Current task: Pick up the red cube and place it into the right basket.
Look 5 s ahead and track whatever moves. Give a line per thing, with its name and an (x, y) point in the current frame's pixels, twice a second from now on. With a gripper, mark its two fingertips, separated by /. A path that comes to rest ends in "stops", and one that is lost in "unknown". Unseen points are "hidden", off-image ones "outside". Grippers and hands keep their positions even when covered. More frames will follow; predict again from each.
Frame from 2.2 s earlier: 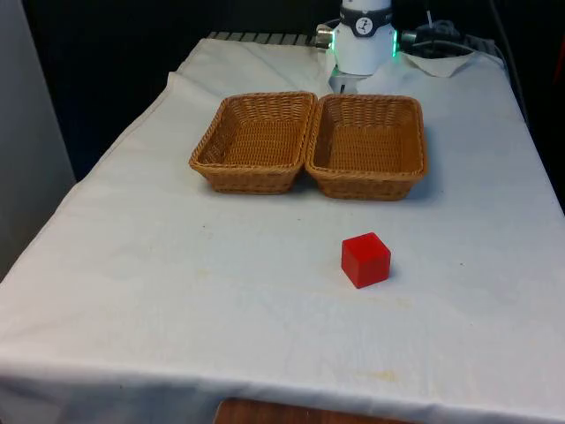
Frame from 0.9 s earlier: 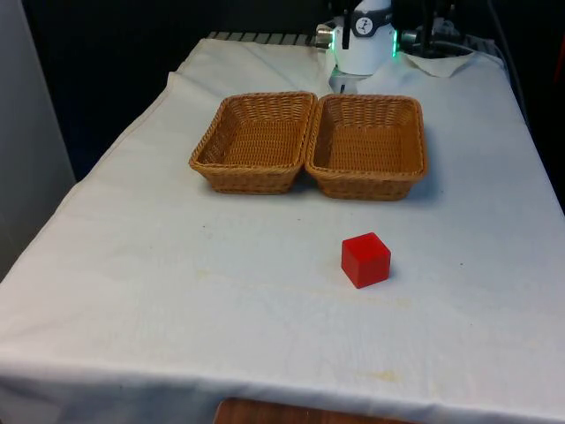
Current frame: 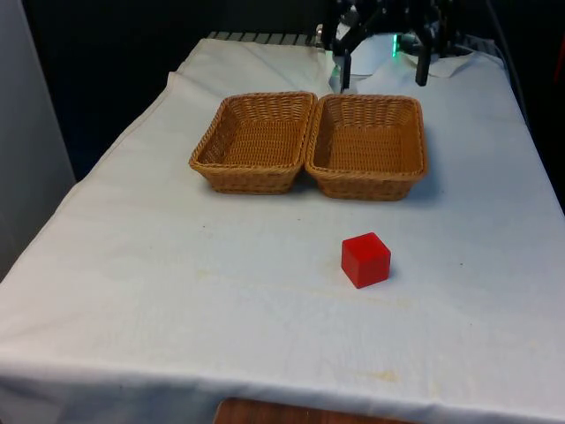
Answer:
black two-finger gripper: (345, 87)/(421, 84) (345, 117)/(419, 115) (352, 156)/(424, 148) (361, 182)/(428, 168) (365, 206)/(429, 188) (366, 230)/(426, 208) (360, 248)/(416, 225) (347, 257)/(403, 234) (337, 265)/(393, 243) (337, 269)/(385, 248) (345, 268)/(379, 248)

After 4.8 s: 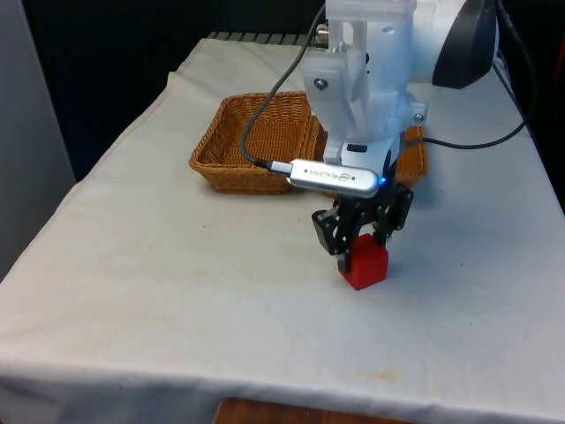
red cube: (364, 261) (364, 258) (367, 232) (371, 206) (373, 184) (370, 163) (361, 140) (353, 132) (345, 123) (339, 121) (333, 121)
black two-finger gripper: (344, 269)/(379, 249) (345, 266)/(380, 246) (348, 240)/(385, 221) (350, 214)/(390, 197) (353, 192)/(392, 177) (349, 170)/(389, 156) (340, 147)/(381, 136) (333, 138)/(373, 128) (325, 128)/(365, 119) (319, 126)/(358, 119) (313, 126)/(351, 121)

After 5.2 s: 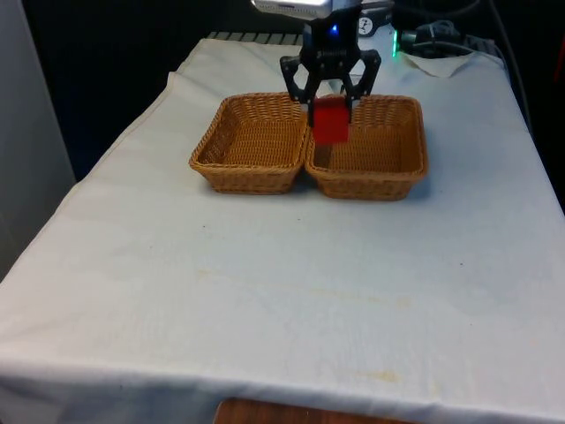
red cube: (330, 121) (321, 111) (313, 101) (301, 102) (289, 107) (277, 111) (261, 116) (253, 121) (253, 126) (256, 133) (256, 133)
black two-finger gripper: (311, 125)/(349, 122) (302, 115)/(340, 111) (294, 105)/(331, 101) (283, 106)/(319, 103) (272, 110)/(307, 108) (261, 114)/(294, 113) (245, 117)/(278, 117) (235, 122)/(269, 122) (227, 119)/(270, 120) (227, 112)/(279, 113) (242, 102)/(297, 102)

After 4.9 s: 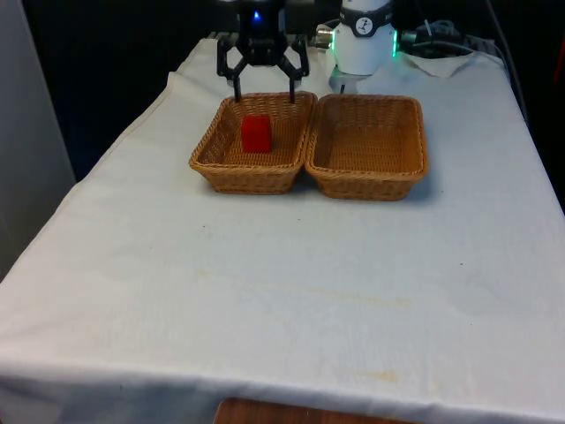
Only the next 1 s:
black two-finger gripper: (237, 102)/(292, 102) (259, 102)/(316, 102) (282, 104)/(342, 103)

